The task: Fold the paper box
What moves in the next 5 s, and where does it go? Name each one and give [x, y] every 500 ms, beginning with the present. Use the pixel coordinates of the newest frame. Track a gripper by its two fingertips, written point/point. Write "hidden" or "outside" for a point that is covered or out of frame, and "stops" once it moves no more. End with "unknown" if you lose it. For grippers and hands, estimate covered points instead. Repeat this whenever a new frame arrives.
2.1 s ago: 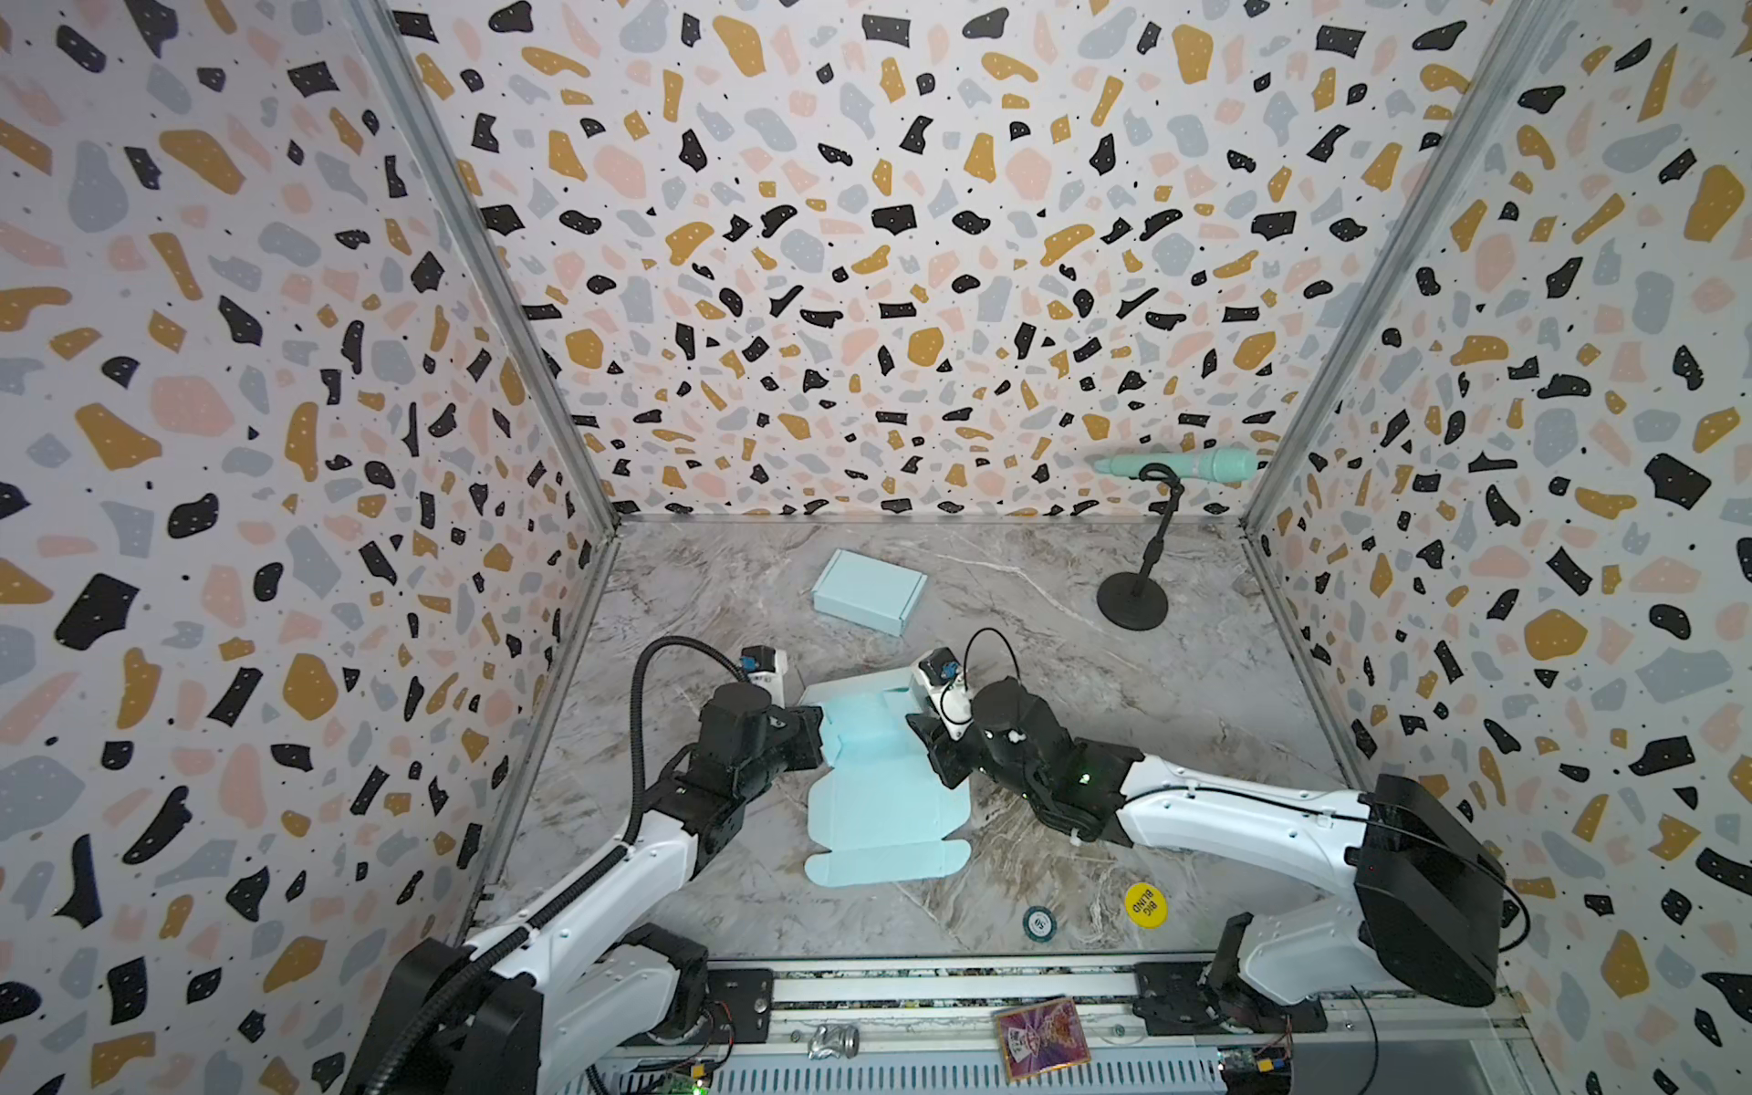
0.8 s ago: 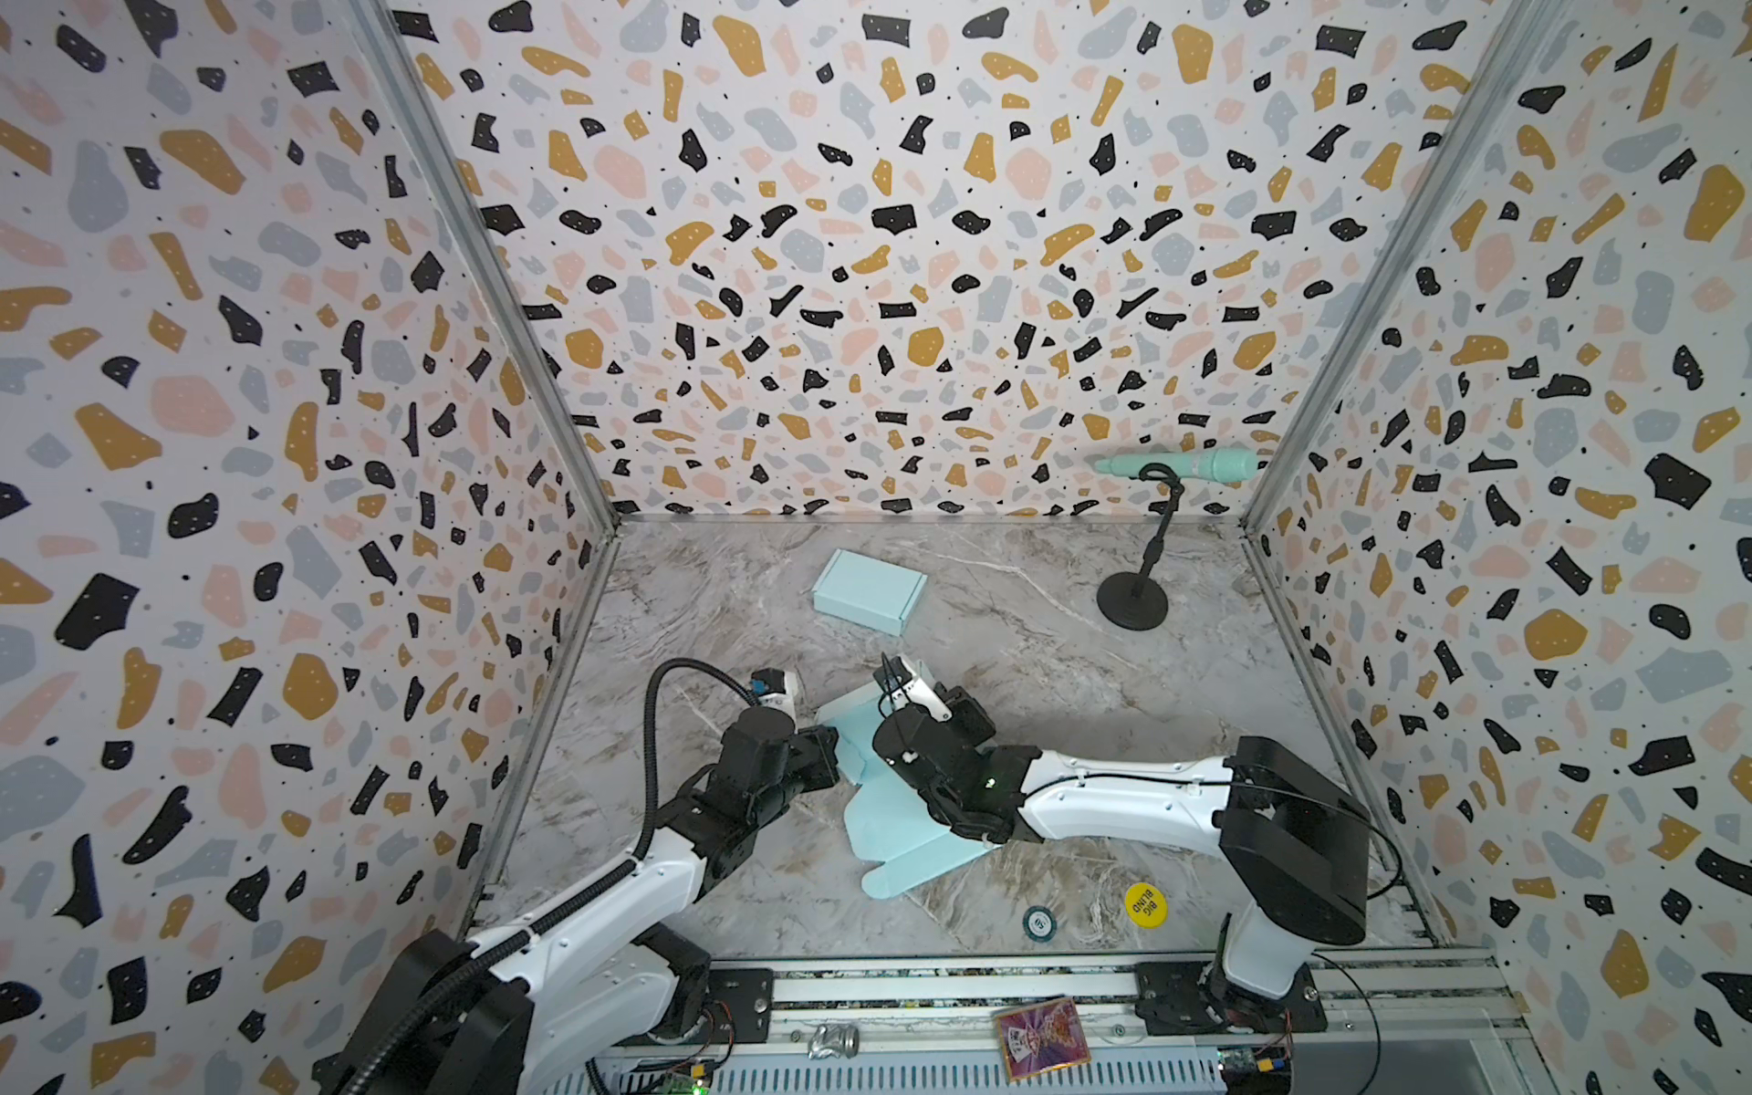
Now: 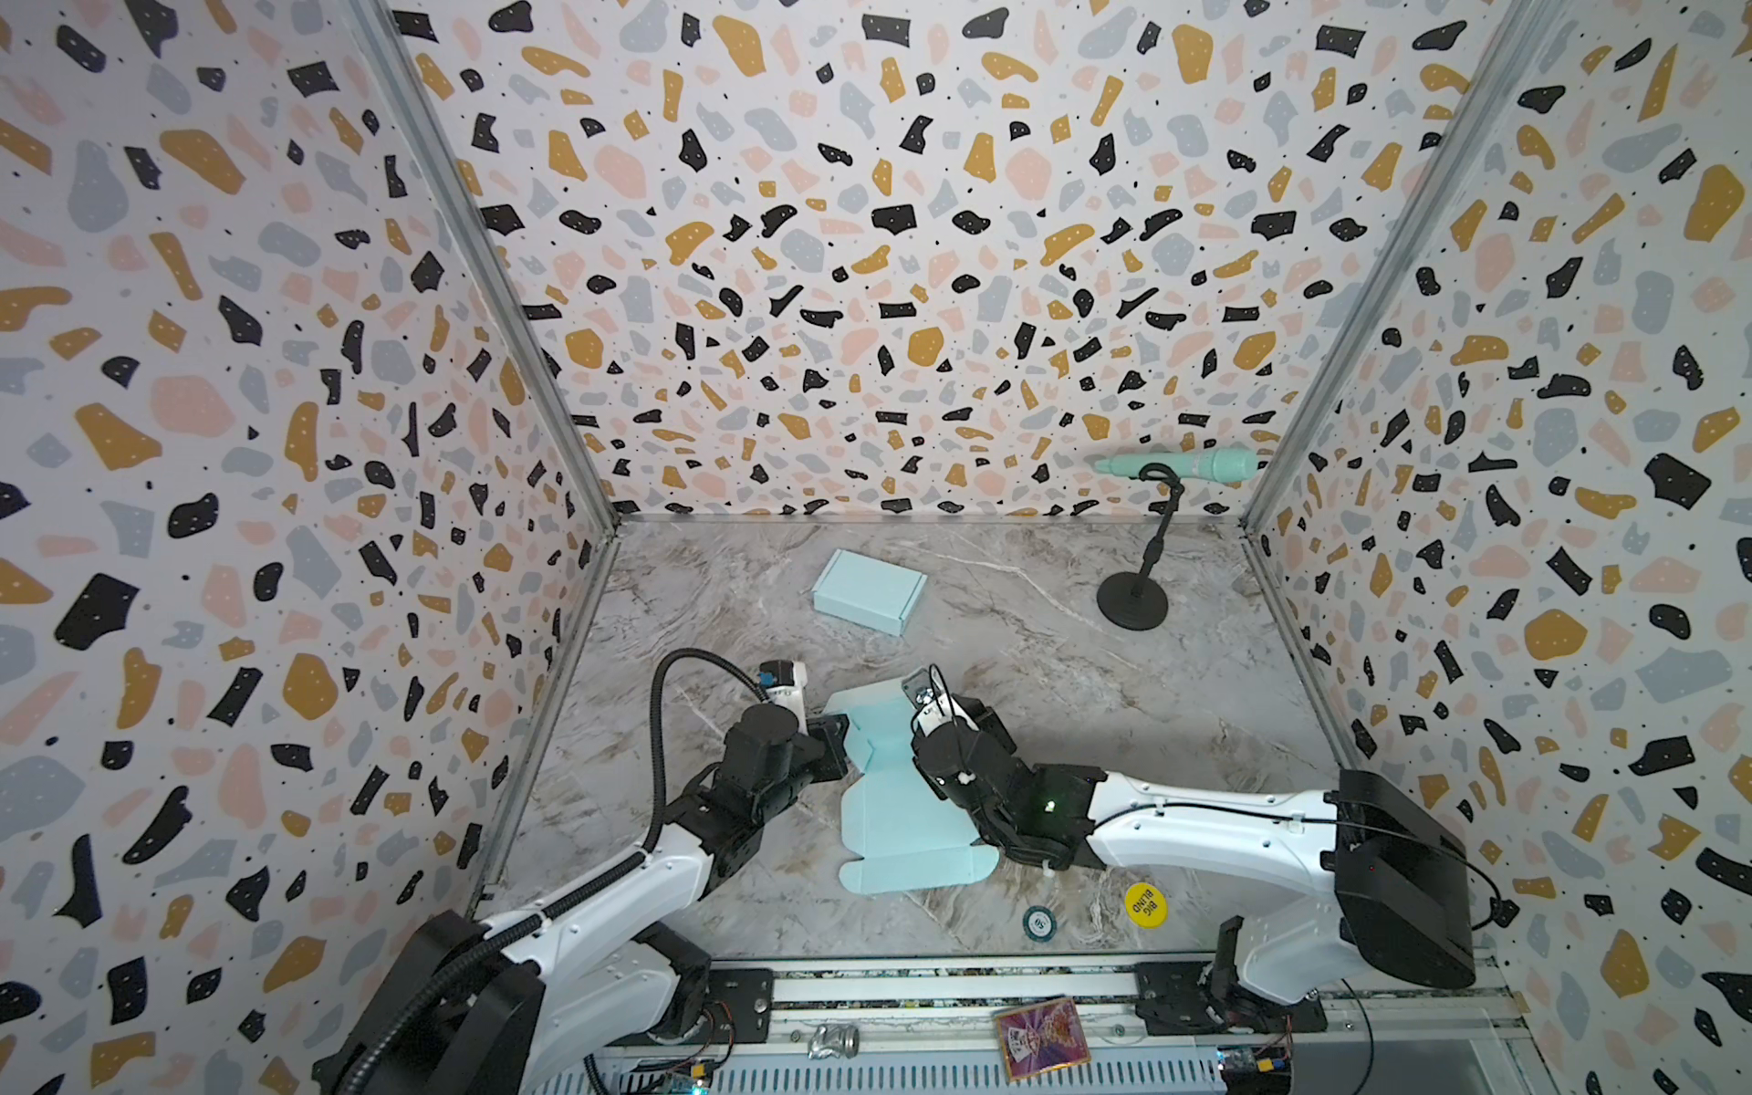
robot's left gripper: [843, 721]/[846, 720] [841, 726]/[845, 725] [866, 722]/[870, 723] [884, 736]/[888, 737] [884, 733]/[894, 737] [865, 738]/[888, 746] [866, 738]/[891, 747] [828, 719]/[853, 724] [833, 716]/[856, 720] [854, 707]/[878, 713] [858, 712]/[892, 723]
robot's right gripper: [920, 719]/[950, 701] [917, 758]/[963, 719] [913, 732]/[948, 678] [915, 755]/[943, 706] [926, 746]/[951, 709] [936, 734]/[959, 705] [926, 750]/[945, 721] [950, 724]/[967, 703] [946, 724]/[960, 703] [941, 727]/[950, 708] [957, 728]/[962, 713]

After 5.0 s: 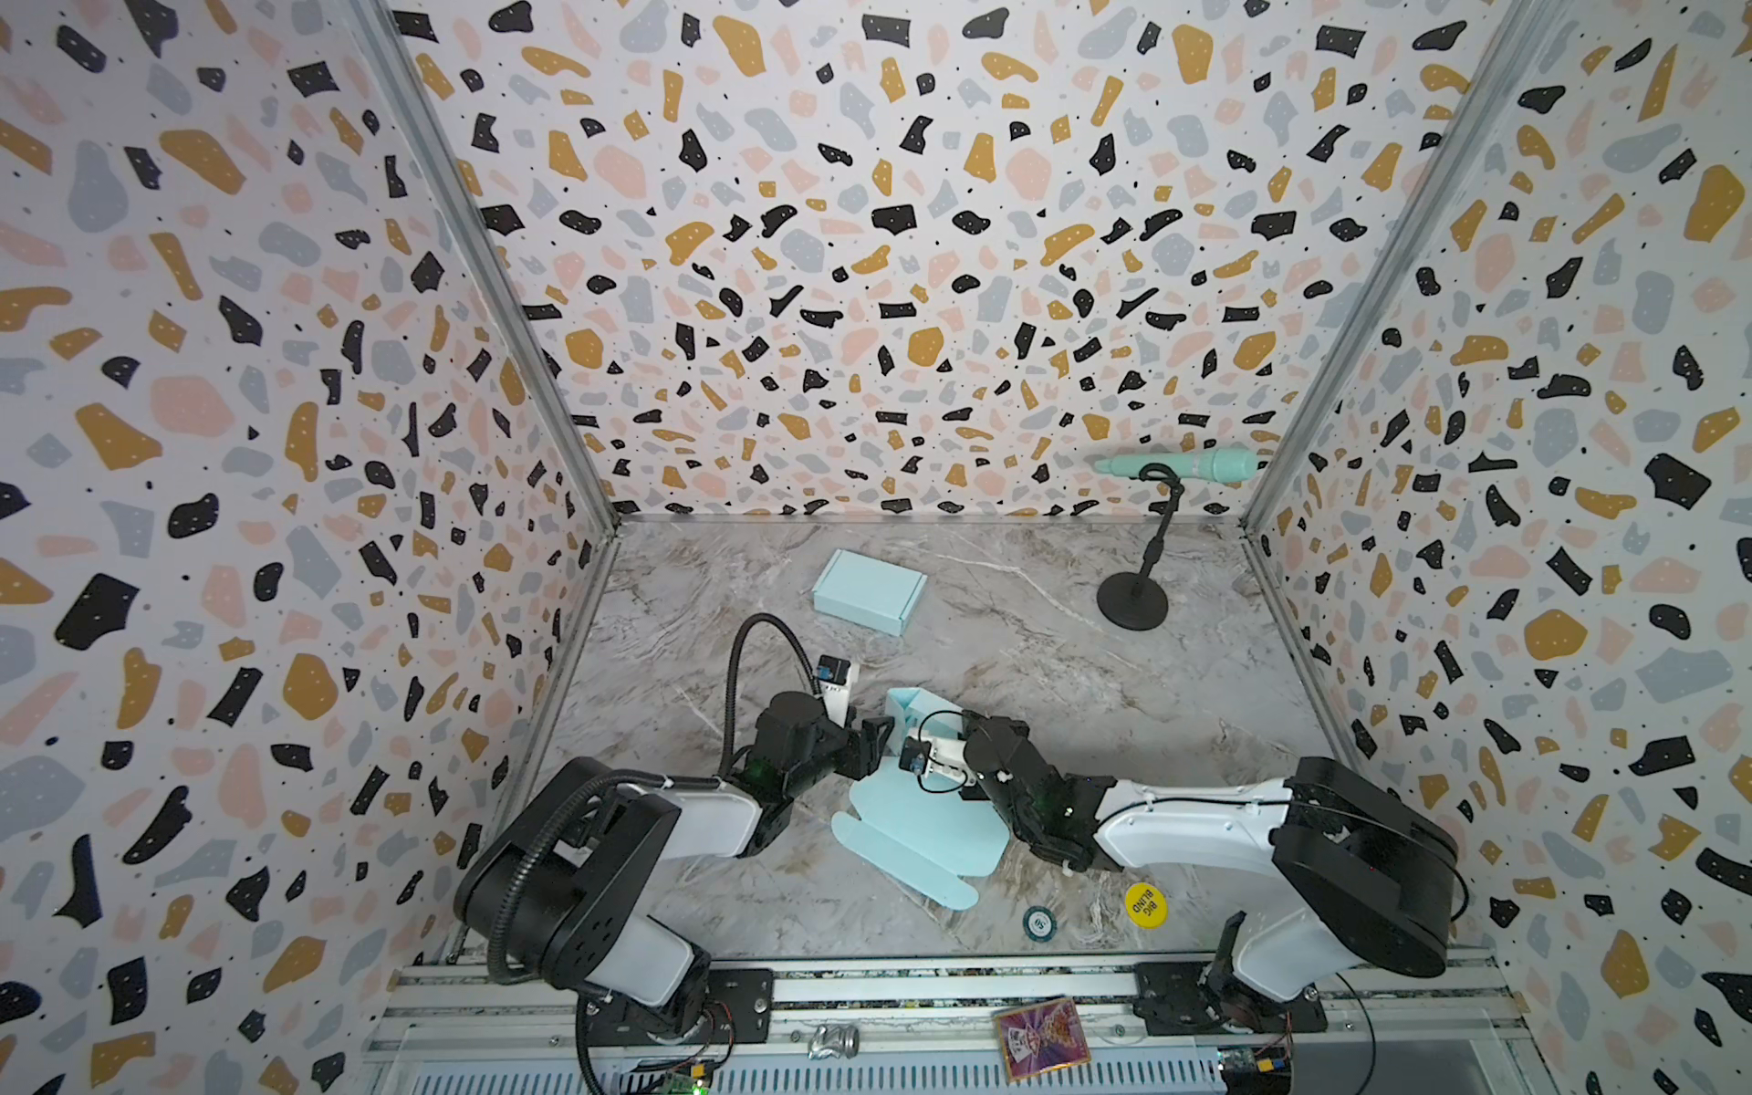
light blue paper box: [925, 794] [923, 792] [926, 791] [929, 795] [940, 800] [975, 805] stops
robot's left gripper: [858, 712]/[893, 723] [876, 719]/[910, 733] [861, 694]/[894, 706] [838, 697]/[870, 700] [874, 716]/[904, 726] [880, 752]/[910, 765] [884, 762]/[914, 778] [886, 768]/[918, 785] [912, 749]/[933, 763] stops
robot's right gripper: [957, 730]/[961, 715] [950, 730]/[953, 717] [952, 724]/[954, 714] [949, 732]/[952, 721] [951, 736]/[953, 725] [948, 744]/[950, 732] [947, 750]/[949, 739] [945, 753]/[947, 742] [940, 763]/[942, 751] [939, 779]/[941, 766] [945, 771]/[963, 729]

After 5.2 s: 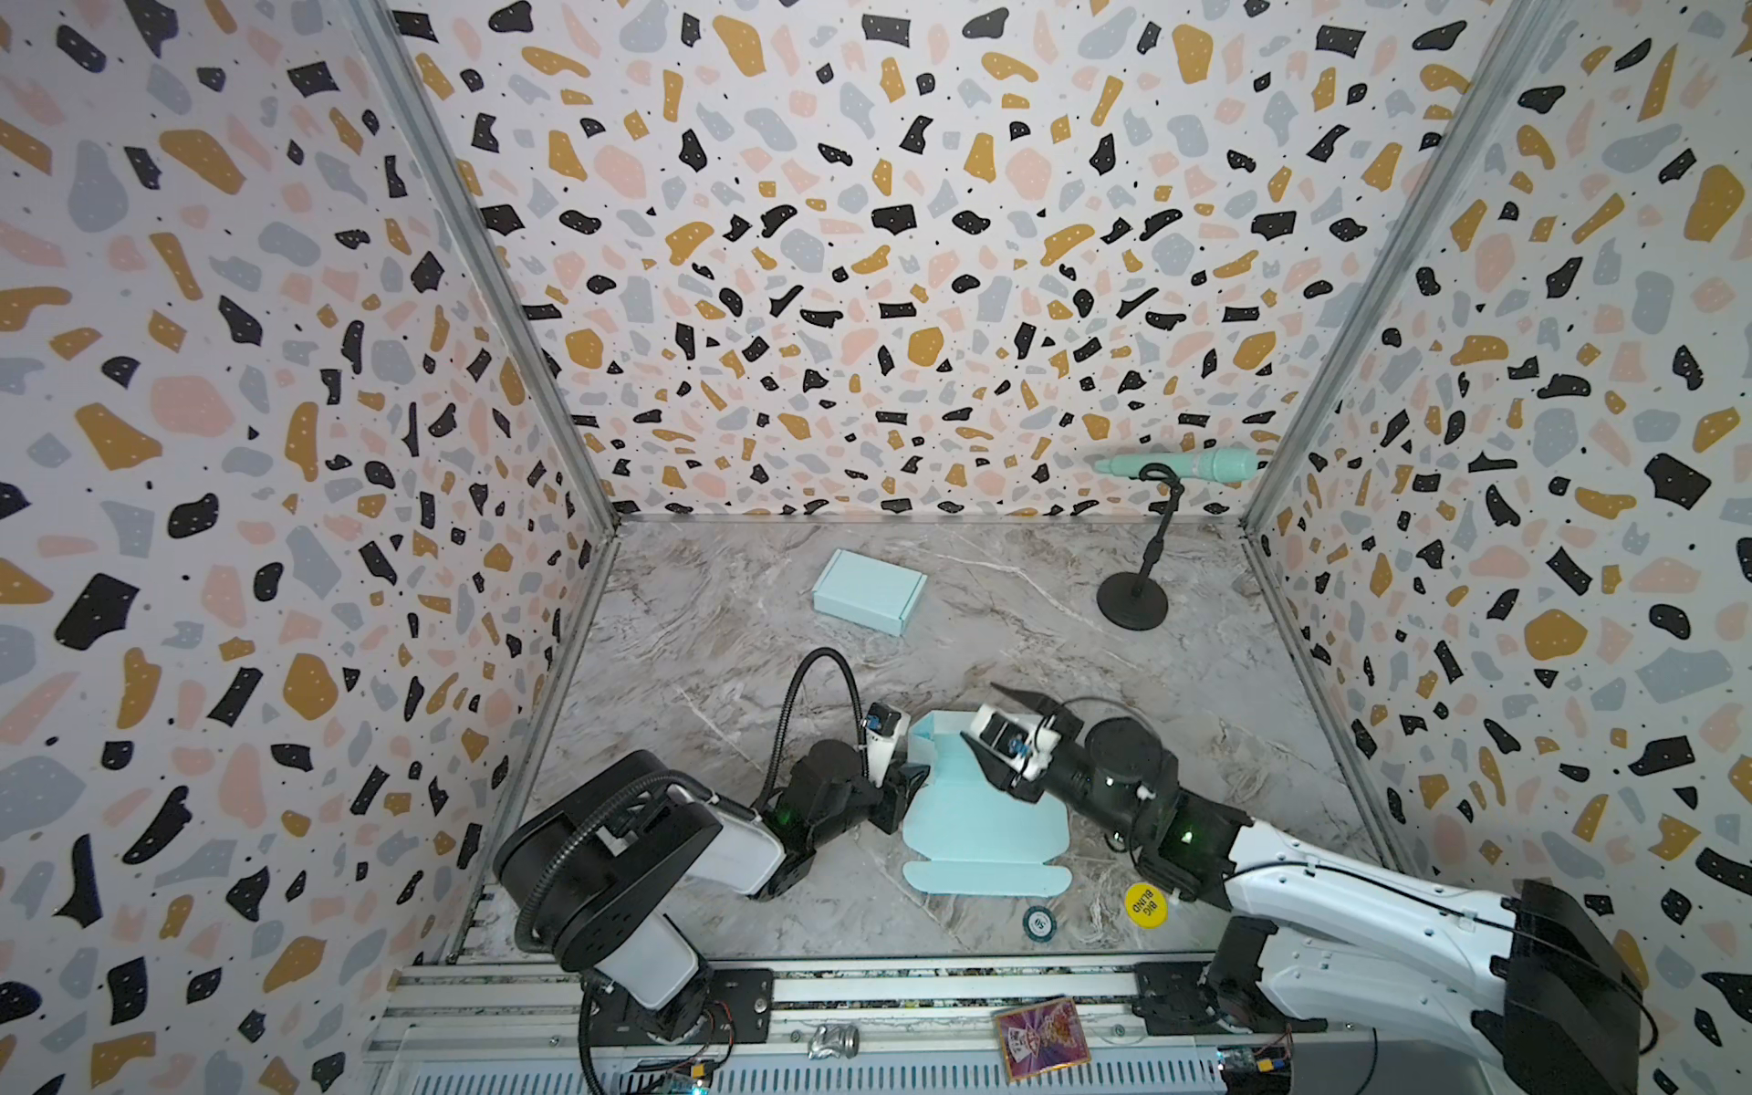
light blue paper box: [985, 797] [986, 792] [988, 794] [987, 797] [975, 803] [962, 810] [952, 814] stops
robot's left gripper: [908, 758]/[928, 771] [914, 750]/[934, 764] [923, 750]/[944, 766] [936, 743]/[953, 757] [938, 735]/[948, 743] [938, 729]/[941, 731] [932, 725]/[938, 729] [934, 728]/[936, 729] [923, 742]/[932, 747] stops
robot's right gripper: [965, 730]/[994, 686] [971, 682]/[1001, 649] [970, 722]/[992, 697] [969, 725]/[983, 707] [957, 735]/[969, 718] [950, 735]/[961, 721] [945, 737]/[956, 725] [942, 737]/[953, 726] [935, 748]/[945, 737] stops

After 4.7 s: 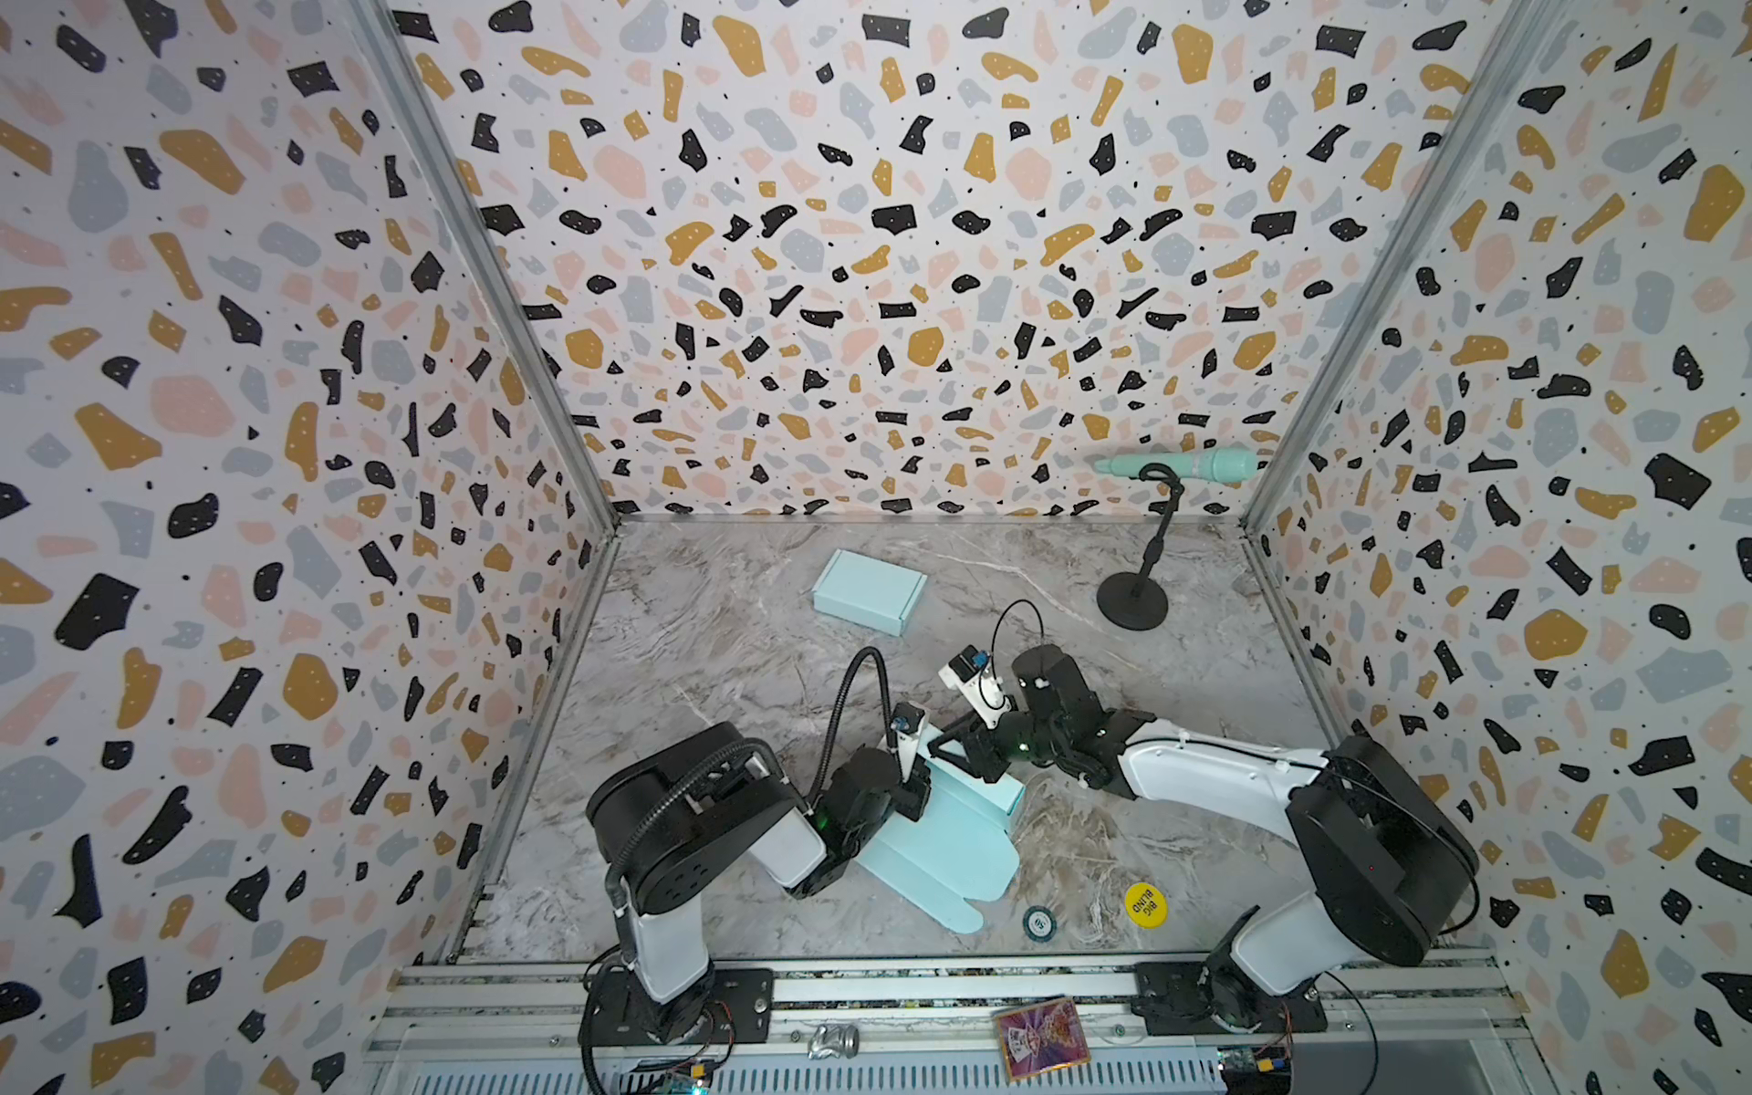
light blue paper box: [945, 821] [945, 821] [941, 822] [947, 805] [960, 778] [967, 762] [968, 748] [967, 735] [930, 752] [912, 764] [907, 760]
robot's left gripper: [920, 741]/[928, 745] [913, 750]/[923, 755] [916, 747]/[923, 750] [899, 740]/[927, 753] [860, 732]/[917, 741] [854, 767]/[909, 761] [899, 750]/[915, 747] [896, 714]/[897, 714] [909, 685]/[911, 685] [901, 704]/[901, 705] [907, 705]/[908, 706]
robot's right gripper: [928, 748]/[939, 737] [933, 765]/[955, 742] [945, 769]/[962, 752] [951, 764]/[975, 744] [998, 725]/[1022, 715] [1018, 732]/[1042, 724] [1020, 737]/[1044, 728] [1019, 761]/[1060, 732] [1008, 731]/[1046, 679] [965, 719]/[973, 659] [946, 732]/[950, 691]

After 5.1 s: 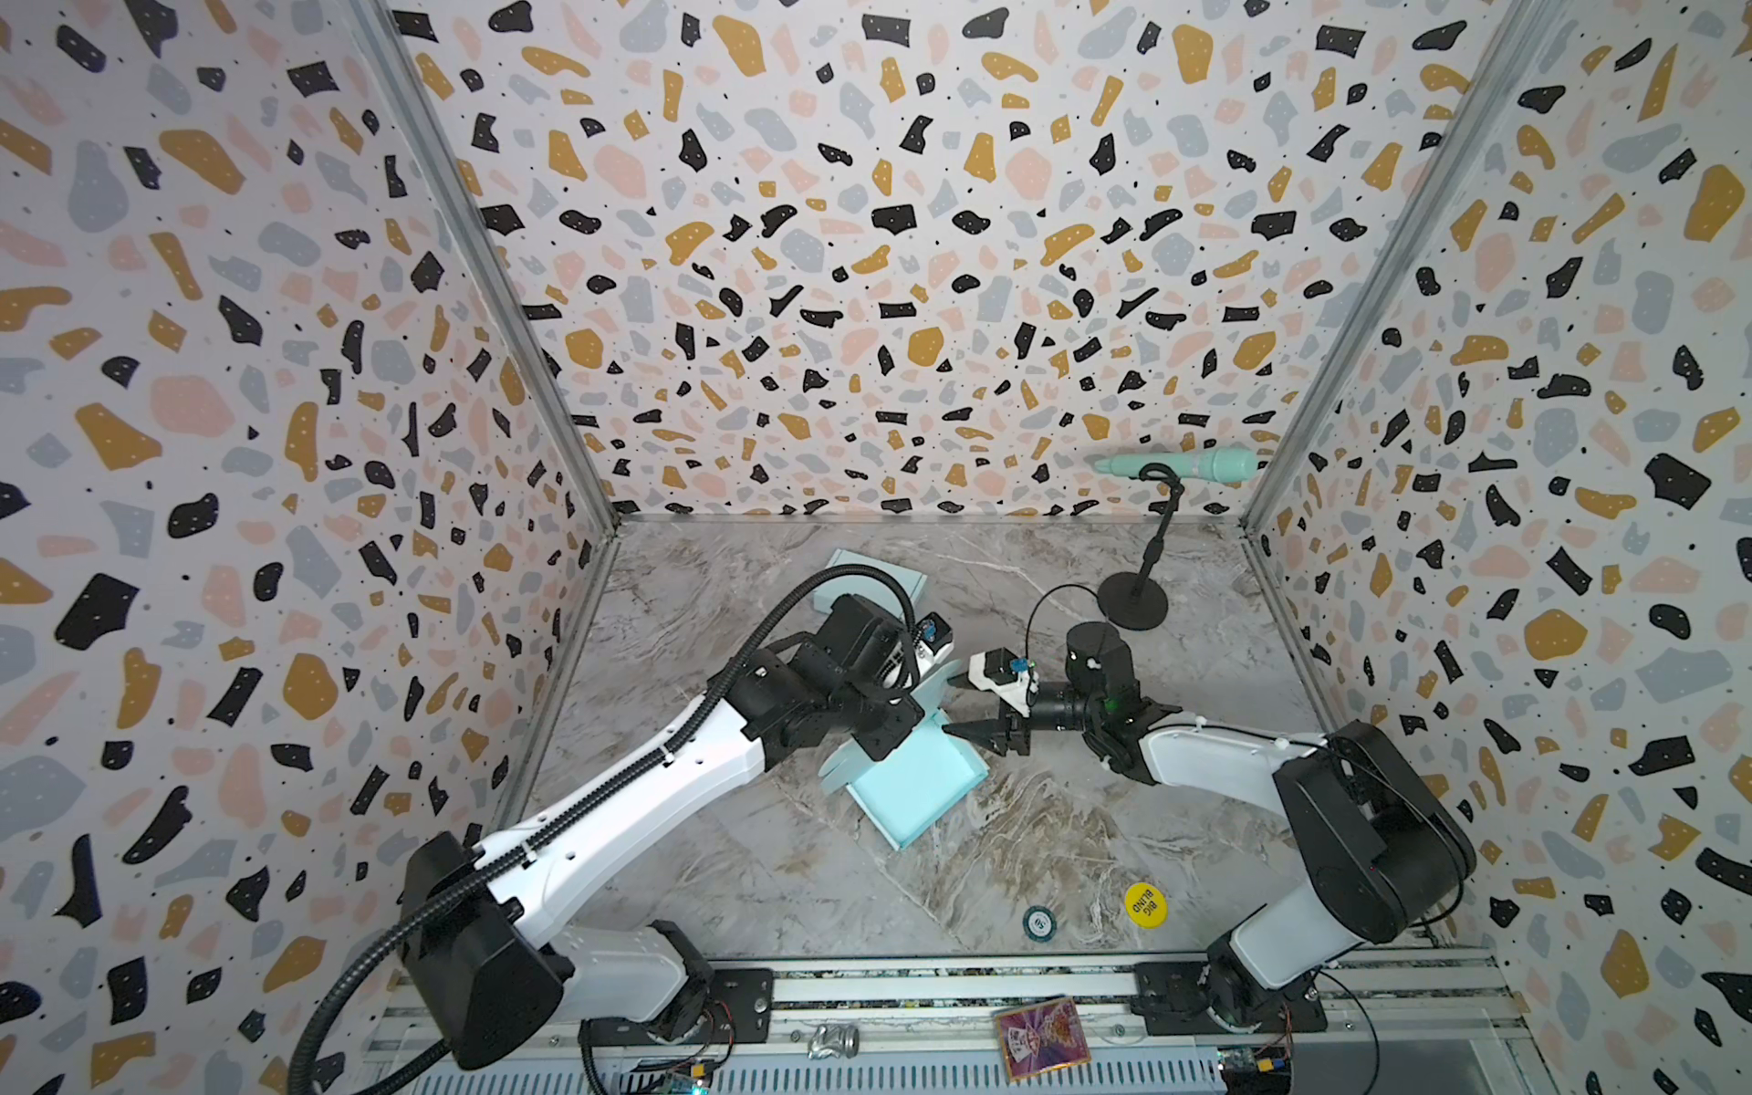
light blue paper box: [906, 758] [913, 770] [913, 771] [914, 766] [920, 752] [923, 745] [933, 739] [942, 734] [934, 725] [927, 717] [926, 712]
robot's left gripper: [907, 705]/[908, 706] [909, 706]/[910, 707] [912, 711]/[913, 712] [911, 708]/[912, 710] [812, 679]/[866, 705] [814, 705]/[868, 717] [848, 685]/[891, 700] [866, 695]/[884, 702] [878, 709]/[883, 710] [876, 699]/[876, 699] [875, 685]/[876, 686]
robot's right gripper: [946, 726]/[951, 684] [950, 715]/[958, 670] [944, 709]/[948, 685] [954, 699]/[954, 697] [981, 713]/[981, 712] [989, 711]/[990, 710] [999, 697]/[999, 697] [1003, 693]/[1003, 692] [1005, 688]/[1006, 688] [992, 678]/[992, 677] [972, 683]/[977, 679]

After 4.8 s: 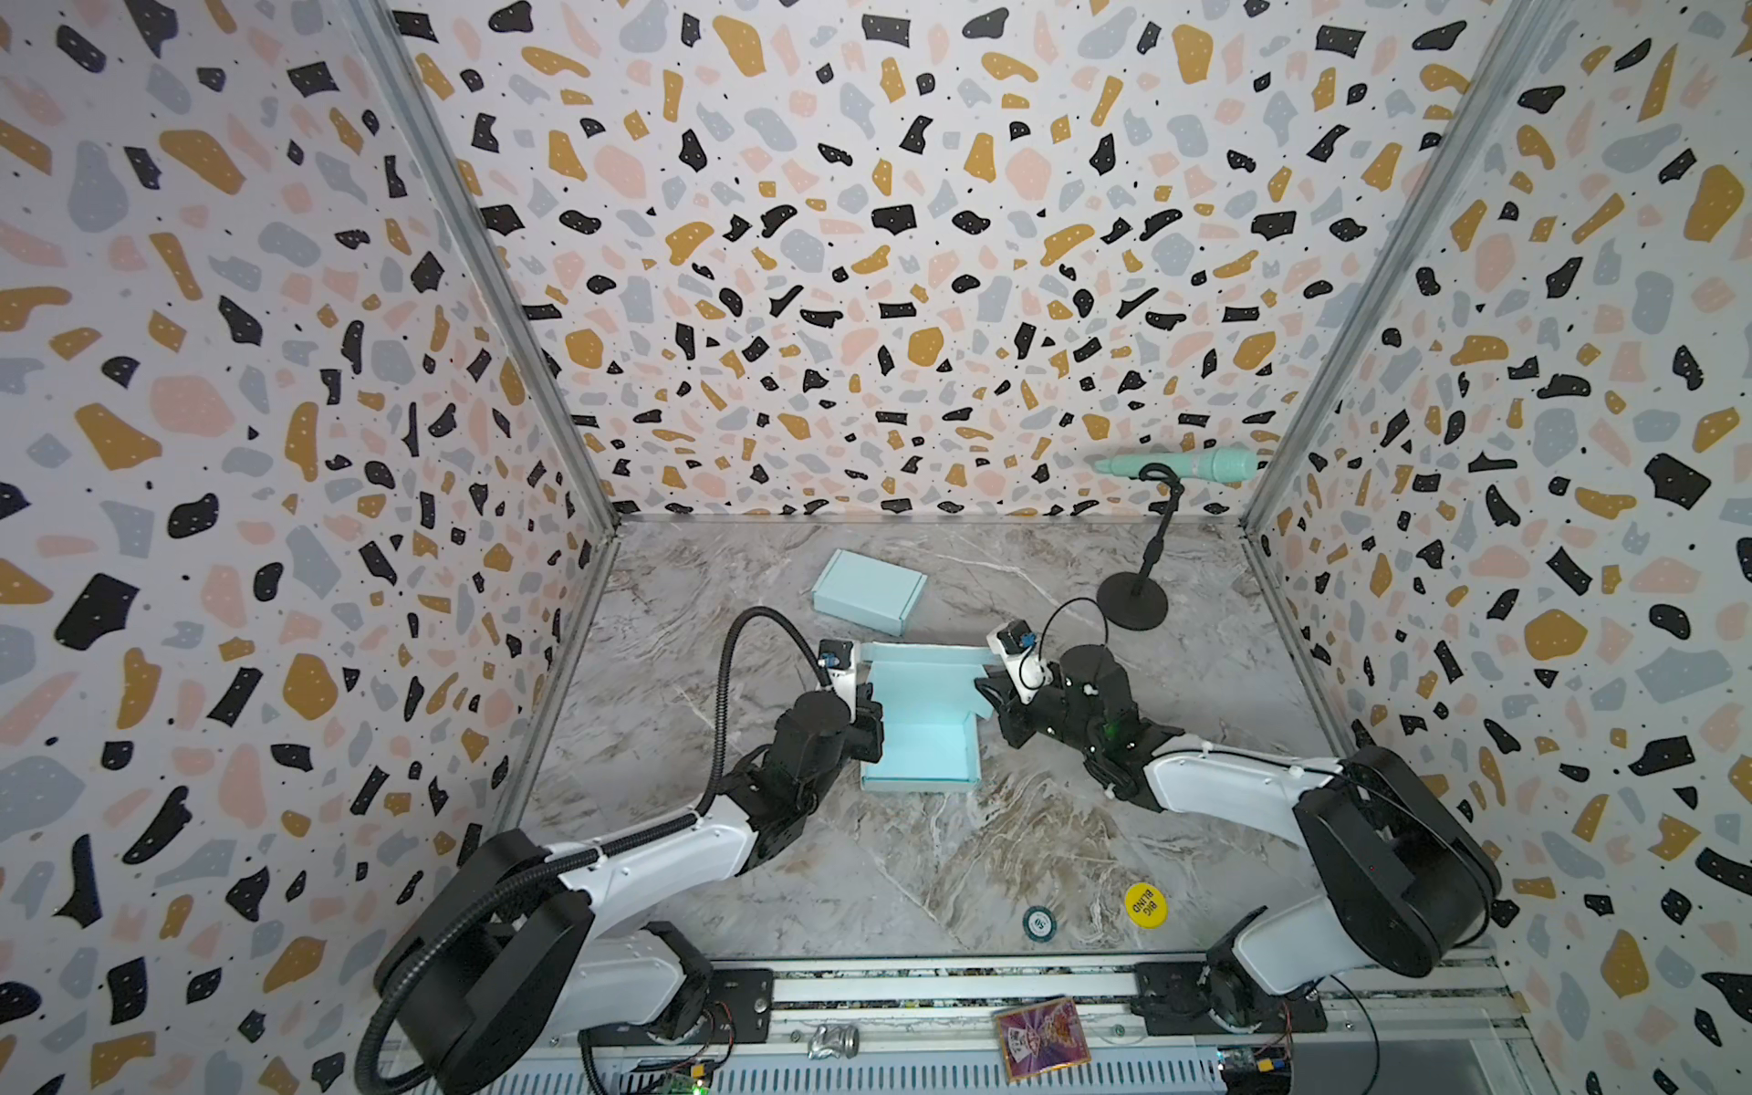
light blue paper box: [923, 712] [930, 713] [937, 714] [942, 718] [941, 737] [940, 757] [941, 772] [953, 772] stops
robot's left gripper: [871, 687]/[872, 688] [876, 696]/[877, 696] [878, 699]/[878, 699] [885, 706]/[885, 706] [884, 720]/[885, 720] [884, 754]/[885, 754] [884, 763]/[884, 763] [894, 761]/[895, 761] stops
robot's right gripper: [974, 682]/[978, 679] [977, 677]/[984, 673] [982, 672]/[990, 669] [970, 680]/[982, 675] [967, 702]/[983, 695] [966, 731]/[985, 724] [970, 743]/[993, 734] [1010, 769]/[1033, 761] [1053, 746]/[1071, 747] [1020, 743]/[1035, 741] [1011, 751]/[1026, 749]

